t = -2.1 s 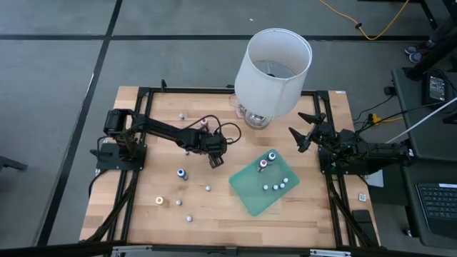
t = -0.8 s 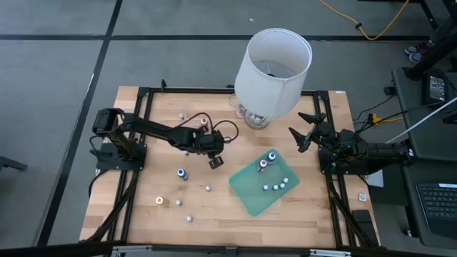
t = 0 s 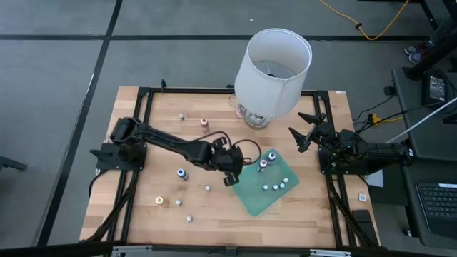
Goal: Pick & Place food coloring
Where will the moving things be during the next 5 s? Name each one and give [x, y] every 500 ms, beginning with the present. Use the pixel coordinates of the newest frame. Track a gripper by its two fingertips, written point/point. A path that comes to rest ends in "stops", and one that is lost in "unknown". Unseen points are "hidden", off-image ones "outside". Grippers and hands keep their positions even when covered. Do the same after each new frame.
robot's left gripper: [236, 160]/[236, 162] [247, 173]/[247, 175] [256, 184]/[257, 186] [261, 190]/[261, 192] [261, 194]/[261, 198] [260, 192]/[261, 198] [254, 175]/[256, 186] [251, 166]/[254, 178] [224, 139]/[232, 149] [216, 116]/[226, 125] [208, 98]/[217, 107]

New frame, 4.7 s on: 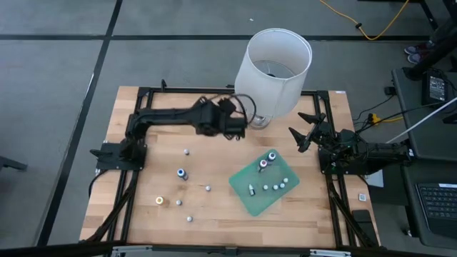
robot's left gripper: [213, 106]/[223, 115] [199, 97]/[208, 106] [186, 88]/[197, 94] [170, 98]/[181, 103] [176, 104]/[185, 109] [178, 112]/[188, 116] [178, 112]/[188, 116] [178, 112]/[187, 116] [178, 114]/[186, 117] [182, 117]/[185, 118] [184, 118]/[186, 119]

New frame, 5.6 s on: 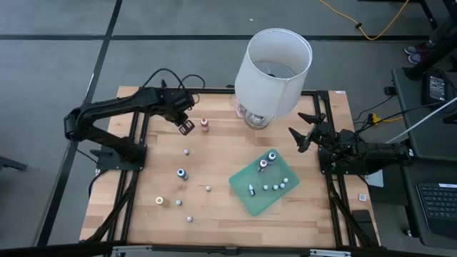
robot's left gripper: [183, 117]/[184, 119] [202, 133]/[203, 136] [231, 150]/[233, 152] [239, 172]/[240, 174] [244, 178]/[245, 180] [245, 179]/[246, 182] [249, 191]/[249, 194] [248, 195]/[248, 199] [246, 191]/[247, 197] [246, 176]/[248, 186] [242, 170]/[245, 182]

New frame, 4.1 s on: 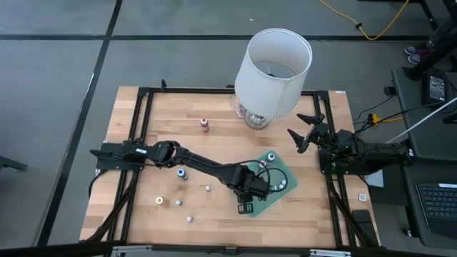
robot's left gripper: [246, 188]/[247, 195] [246, 172]/[249, 183] [240, 169]/[244, 181] [223, 157]/[230, 167] [201, 150]/[209, 157] [182, 144]/[191, 150] [183, 148]/[192, 153] [183, 149]/[191, 154] [186, 151]/[188, 152] [190, 150]/[192, 151] [198, 155]/[199, 157]

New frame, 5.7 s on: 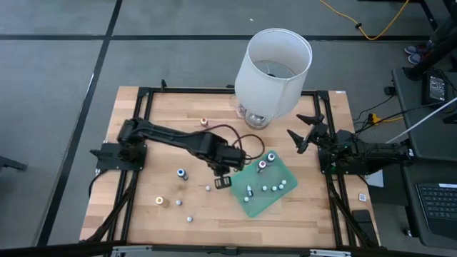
robot's left gripper: [224, 166]/[225, 169] [239, 179]/[239, 182] [242, 188]/[242, 191] [241, 189]/[240, 192] [241, 191]/[241, 195] [239, 188]/[238, 194] [238, 177]/[238, 184] [234, 172]/[235, 180] [234, 167]/[234, 175] [211, 169]/[213, 177] [210, 174]/[213, 180]

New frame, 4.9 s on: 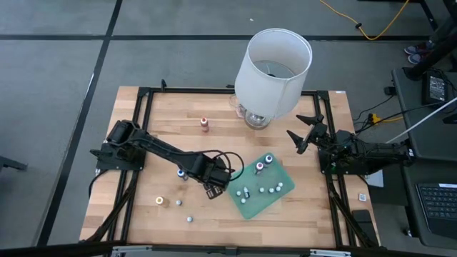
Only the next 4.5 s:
robot's left gripper: [209, 173]/[212, 179] [209, 181]/[213, 187] [208, 186]/[212, 191] [208, 186]/[210, 190] [207, 180]/[208, 182] [212, 173]/[214, 175] [222, 173]/[223, 176] [233, 181]/[234, 184] [234, 184]/[235, 187] [236, 186]/[236, 188]

